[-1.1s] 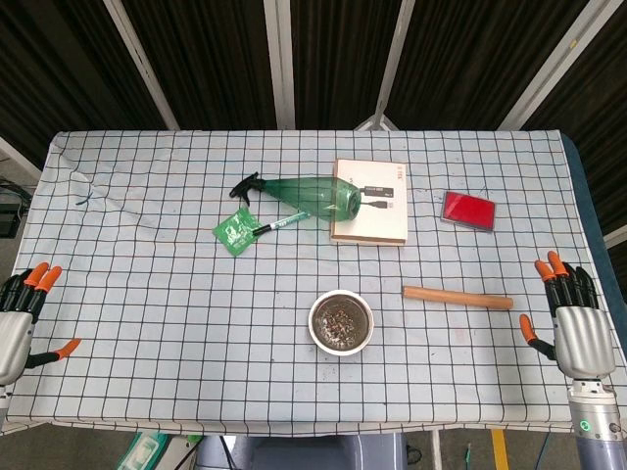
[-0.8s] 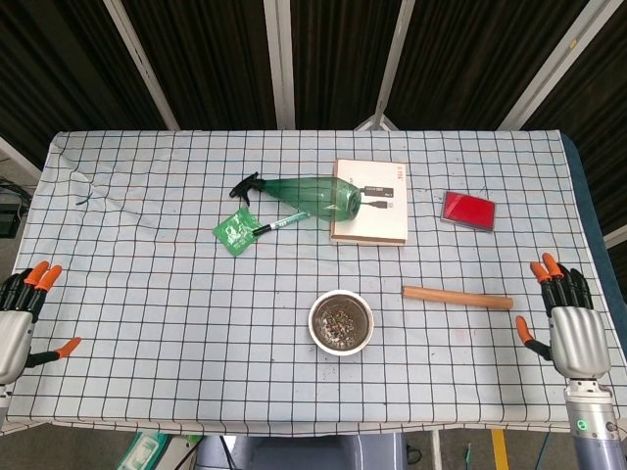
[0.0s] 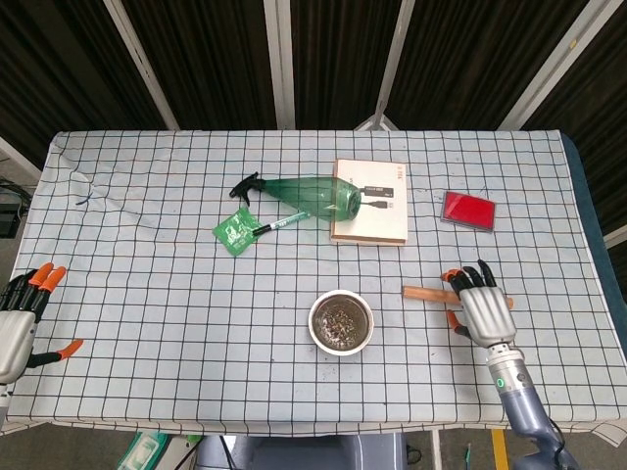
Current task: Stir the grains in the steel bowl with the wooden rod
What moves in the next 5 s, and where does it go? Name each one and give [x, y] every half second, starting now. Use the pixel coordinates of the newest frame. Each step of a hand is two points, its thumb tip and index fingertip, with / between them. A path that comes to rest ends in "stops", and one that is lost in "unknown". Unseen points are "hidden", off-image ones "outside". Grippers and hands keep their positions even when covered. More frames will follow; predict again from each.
wooden rod: [458, 298] [458, 298] [458, 298] [458, 297] [458, 296] [458, 299] [455, 295] [439, 294] [412, 289] [393, 286] [377, 292]
right robot hand: [449, 311]/[442, 278] [427, 310]/[421, 278] [421, 305]/[417, 280] [423, 300]/[421, 280] [425, 297]/[423, 282] [424, 298]/[422, 283] [421, 293]/[420, 281] [411, 292]/[409, 278] [398, 290]/[396, 272] [389, 287]/[384, 270] [378, 291]/[369, 276]

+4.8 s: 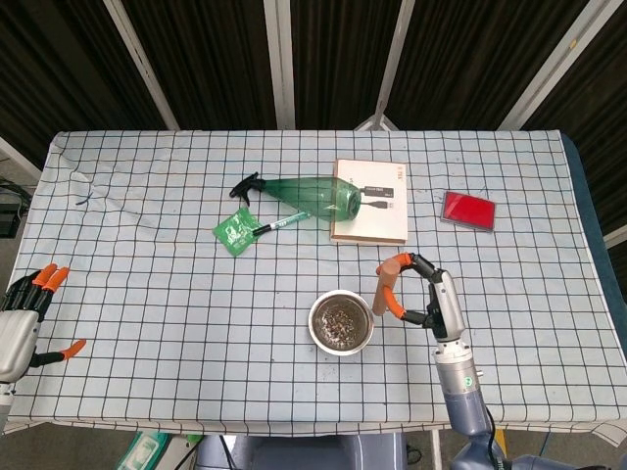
wooden rod: [385, 287] [364, 299] [355, 295] [350, 296] [348, 299] [349, 299] [351, 299] [352, 299] [377, 283] [450, 269] [493, 277]
right robot hand: [386, 287]/[377, 271] [365, 297]/[357, 282] [356, 293]/[348, 279] [351, 294]/[344, 280] [348, 298]/[341, 284] [349, 299]/[342, 284] [351, 299]/[345, 284] [352, 299]/[346, 284] [374, 288]/[368, 271] [431, 273]/[428, 255] [461, 284]/[456, 266]

